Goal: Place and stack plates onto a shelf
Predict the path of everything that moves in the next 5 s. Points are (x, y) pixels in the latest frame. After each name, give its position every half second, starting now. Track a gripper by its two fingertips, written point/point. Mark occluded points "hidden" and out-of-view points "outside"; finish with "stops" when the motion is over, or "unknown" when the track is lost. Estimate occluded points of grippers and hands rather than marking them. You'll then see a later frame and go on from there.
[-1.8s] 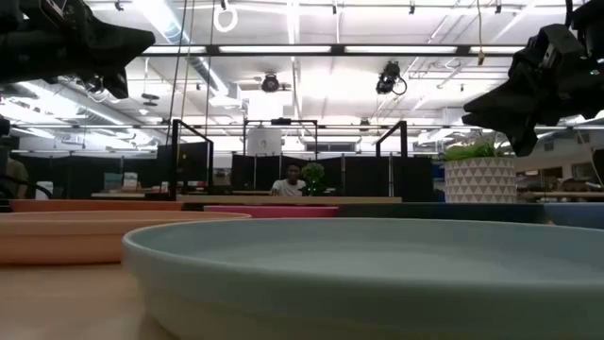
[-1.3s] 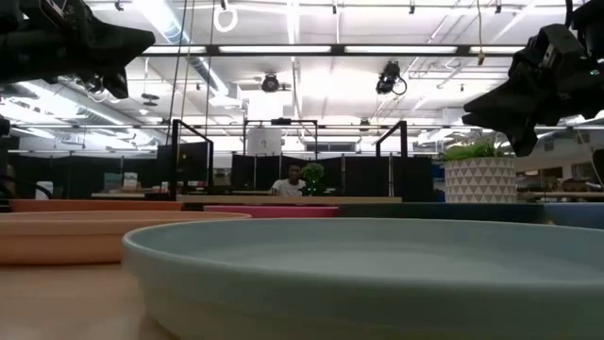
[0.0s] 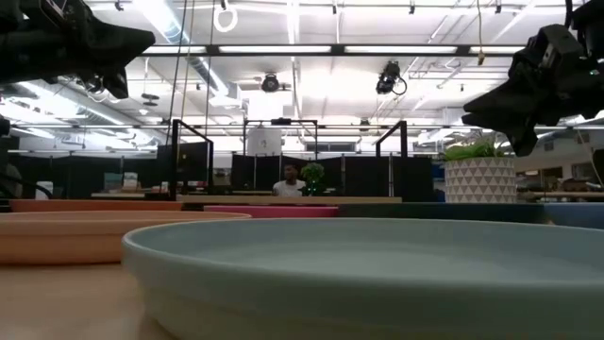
dark green plate: (442, 215) (442, 215) (442, 215) (442, 215) (442, 215) (442, 215) (442, 215) (438, 210) (414, 178) (364, 134) (319, 151)
robot's left gripper: (154, 39)/(153, 38) (153, 37)/(153, 36) (152, 29)/(152, 28) (150, 20)/(149, 19) (155, 28)/(154, 27) (159, 41)/(157, 35) (159, 44)/(157, 37) (159, 44)/(157, 36) (160, 45)/(157, 38) (162, 56)/(159, 49) (164, 75)/(161, 67)
robot's right gripper: (463, 110)/(462, 120) (465, 85)/(461, 97) (459, 98)/(455, 107) (449, 120)/(441, 127) (456, 149)/(440, 153) (468, 190)/(435, 191) (473, 225)/(452, 217) (488, 230)/(478, 227) (471, 163)/(469, 163) (390, 127)/(389, 127) (334, 147)/(333, 147)

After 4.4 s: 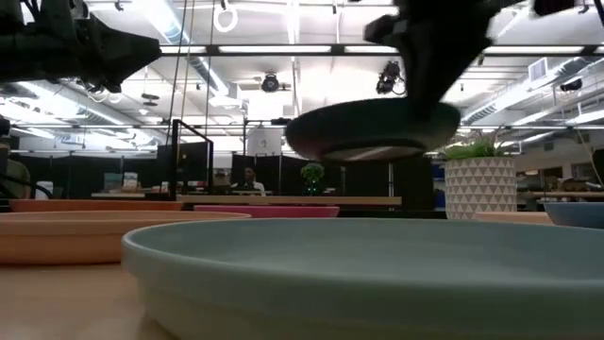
dark green plate: (373, 130) (328, 147) (324, 170) (332, 184) stops
pink plate: (267, 214) (267, 214) (267, 214) (267, 214) (267, 214) (267, 214) (267, 214) (267, 214) (279, 214) (286, 207) (298, 193)
robot's left gripper: (162, 53)/(159, 46) (164, 72)/(161, 63) (164, 91)/(161, 81) stops
robot's right gripper: (411, 123)/(409, 123) (341, 143)/(340, 143) (336, 175)/(336, 174) (338, 186)/(338, 185) (341, 180)/(340, 178) (342, 180)/(325, 174) (334, 207)/(312, 195) (332, 223)/(319, 214) (331, 223)/(328, 221) (337, 209)/(335, 208) (318, 148)/(316, 148)

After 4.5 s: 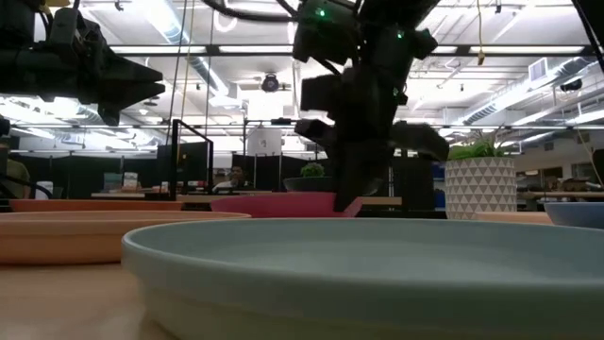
pink plate: (286, 207) (298, 193) (310, 178) (323, 164) (330, 178) stops
peach plate: (535, 222) (535, 222) (535, 222) (535, 222) (535, 222) (535, 222) (535, 222) (535, 222) (535, 222) (535, 222) (521, 221)
robot's left gripper: (164, 88)/(161, 78) (164, 89)/(161, 79) (164, 91)/(161, 81) (164, 91)/(161, 81) (164, 91)/(161, 81) (164, 91)/(161, 81) (164, 92)/(161, 83) (164, 83)/(162, 73) (164, 76)/(161, 65) (164, 79)/(161, 70) (164, 84)/(161, 77)
robot's right gripper: (337, 209)/(335, 208) (318, 148)/(316, 148) (304, 134)/(303, 134) (325, 163)/(325, 162) (335, 177)/(335, 176) (337, 161)/(336, 158) (333, 161)/(332, 158) (363, 169)/(359, 166) (481, 193)/(477, 189) (520, 207)/(516, 203) (548, 225)/(545, 222)

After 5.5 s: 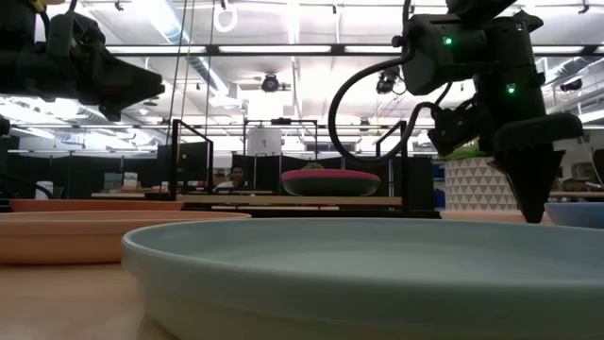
peach plate: (507, 221) (430, 184) (352, 146) (280, 122) (247, 119) (250, 118) (275, 124) (298, 124) (299, 121) (295, 115) (283, 111)
robot's left gripper: (164, 88)/(161, 80) (164, 88)/(160, 80) (164, 86)/(161, 77) (164, 76)/(161, 67) (164, 71)/(161, 60) (156, 40)/(149, 28) (195, 58)/(194, 57) (241, 68)/(240, 78) (268, 78)/(263, 100) (262, 92)/(258, 105) (259, 98)/(257, 103)
robot's right gripper: (537, 224)/(537, 224) (506, 200)/(505, 200) (400, 138)/(400, 138) (287, 104)/(287, 104) (265, 117)/(265, 117) (257, 108)/(257, 108) (296, 116)/(296, 116) (331, 114)/(330, 114) (336, 106)/(335, 107) (333, 88)/(333, 88) (325, 73)/(318, 75)

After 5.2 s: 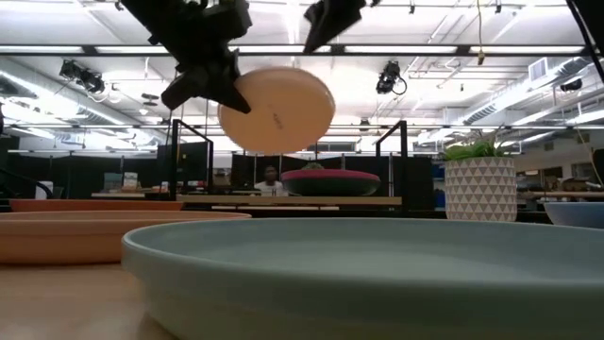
peach plate: (277, 110) (242, 138) (233, 168) (241, 180) (242, 190) stops
red-orange plate: (96, 211) (96, 211) (96, 211) (96, 211) (96, 211) (96, 211) (96, 211) (95, 210) (92, 210) (130, 169) (234, 124)
robot's left gripper: (251, 105)/(249, 110) (240, 129)/(241, 132) (235, 165)/(234, 170) (241, 178)/(240, 184) (245, 162)/(244, 179) (223, 160)/(223, 161) (146, 179)/(150, 184) (120, 209)/(121, 220) (92, 219)/(92, 219) (103, 150)/(102, 149) (208, 109)/(207, 110)
robot's right gripper: (312, 47)/(306, 51) (321, 5)/(320, 10) outside outside outside (340, 3)/(336, 10) (333, 27)/(329, 31) (329, 23)/(325, 26) (328, 20)/(324, 24) (332, 30)/(328, 33) (362, 6)/(356, 13)

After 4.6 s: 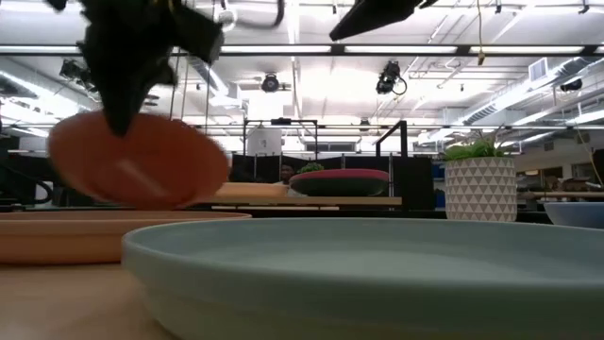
red-orange plate: (138, 161) (258, 114) (314, 125) (330, 159) (338, 173) stops
peach plate: (92, 237) (92, 237) (92, 237) (92, 237) (92, 237) (92, 237) (92, 237) (92, 237) (95, 230) (98, 222) (184, 175)
robot's left gripper: (120, 134)/(119, 134) (223, 114)/(222, 114) (279, 127)/(278, 127) (300, 166)/(299, 166) (310, 152)/(304, 159) (255, 152)/(247, 148) (198, 131)/(184, 118) (144, 125)/(128, 111) (119, 239)/(92, 248) (66, 231)/(66, 231) (184, 122)/(184, 122)
robot's right gripper: (336, 35)/(332, 38) (366, 5)/(360, 12) (373, 3)/(368, 11) (376, 5)/(371, 13) (379, 9)/(374, 17) (380, 43)/(375, 47) (371, 63)/(367, 63) (360, 57)/(357, 56) (357, 62)/(353, 62) (358, 64)/(354, 64) (366, 77)/(362, 79)

